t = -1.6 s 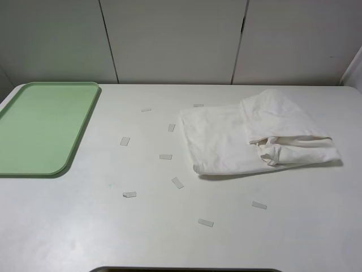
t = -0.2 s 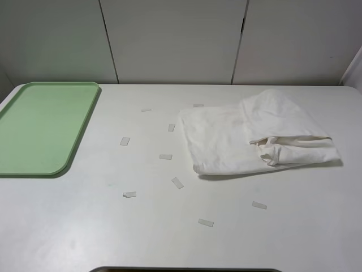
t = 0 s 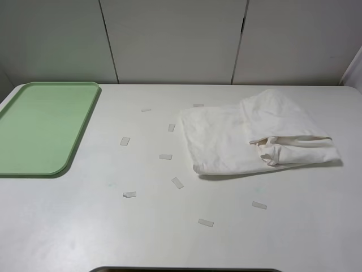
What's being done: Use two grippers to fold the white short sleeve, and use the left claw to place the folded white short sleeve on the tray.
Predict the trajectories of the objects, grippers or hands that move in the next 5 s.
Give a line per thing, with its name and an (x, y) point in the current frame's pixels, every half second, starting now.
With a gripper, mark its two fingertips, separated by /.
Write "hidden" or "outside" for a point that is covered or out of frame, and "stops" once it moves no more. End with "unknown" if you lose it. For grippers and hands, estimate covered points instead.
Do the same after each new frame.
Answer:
left gripper: outside outside outside outside outside (66, 127)/(119, 127) (128, 130)/(175, 130) (161, 138)/(206, 135) (173, 145)/(215, 136) (188, 146)/(225, 133) (201, 143)/(212, 139)

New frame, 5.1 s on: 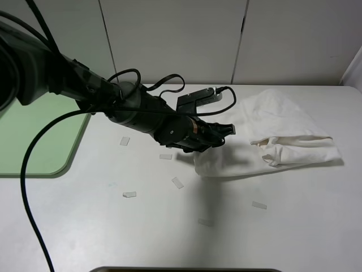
white short-sleeve shirt: (258, 136) (249, 140) (239, 143) (191, 143) (137, 135) (149, 149) (162, 158) (170, 162) (173, 162) stops
left gripper: (204, 142)/(209, 140) (194, 141)/(199, 141) (184, 141)/(188, 141) (141, 118)/(145, 120) (100, 93)/(105, 95) (138, 108)/(143, 110) (168, 145)/(173, 147) (177, 156)/(197, 168) (167, 135)/(205, 162) (142, 122)/(183, 151) (106, 122)/(148, 149)

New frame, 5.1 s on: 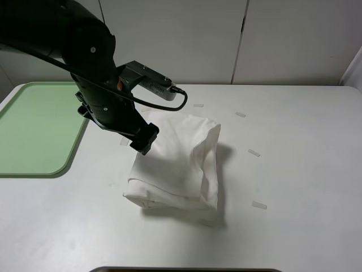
white short-sleeve shirt: (174, 162) (174, 162) (174, 162) (176, 167) (177, 168) (166, 163) (124, 148) (82, 139) (59, 129) (39, 122) (33, 123)
left gripper: (98, 125)/(140, 151) (108, 133)/(150, 154) (117, 147)/(157, 164) (128, 157)/(163, 171) (143, 162)/(165, 170) (147, 160)/(153, 163) (109, 142)/(114, 145) (67, 133)/(73, 135) (40, 124)/(46, 127) (18, 118)/(23, 120) (9, 121)/(15, 124)

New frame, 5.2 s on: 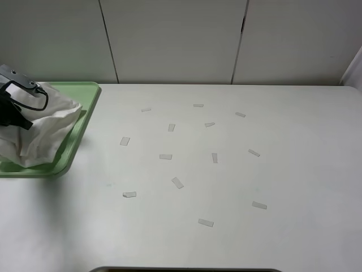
left gripper: (7, 122)/(12, 125) (3, 120)/(17, 125) (0, 115)/(25, 124) outside outside outside outside outside outside outside outside

